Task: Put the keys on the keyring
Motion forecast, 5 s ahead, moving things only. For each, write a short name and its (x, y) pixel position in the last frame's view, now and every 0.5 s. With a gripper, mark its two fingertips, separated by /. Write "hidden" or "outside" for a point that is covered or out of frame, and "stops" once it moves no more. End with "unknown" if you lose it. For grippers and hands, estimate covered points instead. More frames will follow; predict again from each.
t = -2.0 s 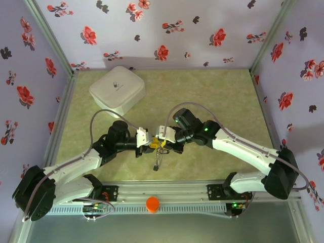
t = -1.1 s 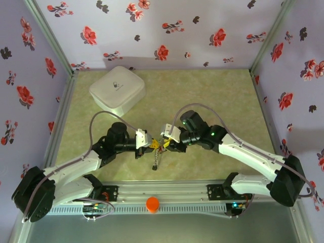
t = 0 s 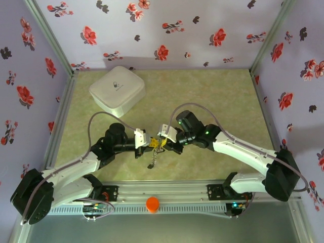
key with black tag: (151, 166) (159, 167) (158, 167) (156, 167) (153, 167) (155, 167) (158, 167) (157, 167) (159, 165) (161, 164) (157, 163)

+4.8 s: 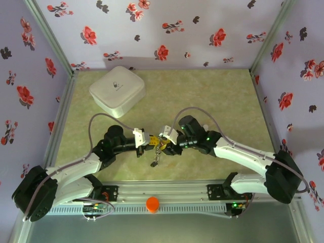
large metal keyring plate: (158, 148) (160, 147) (161, 146) (162, 145) (154, 147) (146, 150) (141, 151) stops
key with black tag: (154, 164) (161, 161) (168, 159) (176, 156) (162, 162) (148, 167) (140, 171) stops
key with black tag: (160, 147) (160, 148) (161, 149) (161, 149) (146, 147) (130, 145) (121, 143) stops
key with green tag: hidden hidden hidden (157, 139) (151, 137) (144, 136) (140, 135) stops
robot's left gripper: (160, 142)/(160, 142) (159, 142)/(159, 142) (158, 142)/(158, 143) (141, 124)/(150, 137) (91, 111)/(111, 112) (88, 114)/(107, 113) (90, 117)/(109, 117) (85, 119)/(105, 118) (82, 120)/(101, 118) (84, 119)/(103, 116) (86, 114)/(104, 111)
robot's right gripper: (161, 149)/(162, 143) (164, 143)/(164, 143) (164, 141)/(164, 141) (164, 139)/(164, 139) (135, 136)/(135, 136) (153, 146)/(153, 146) (164, 152)/(164, 145) (183, 111)/(192, 104) (223, 115)/(234, 115) (218, 115)/(228, 116) (221, 110)/(233, 112)

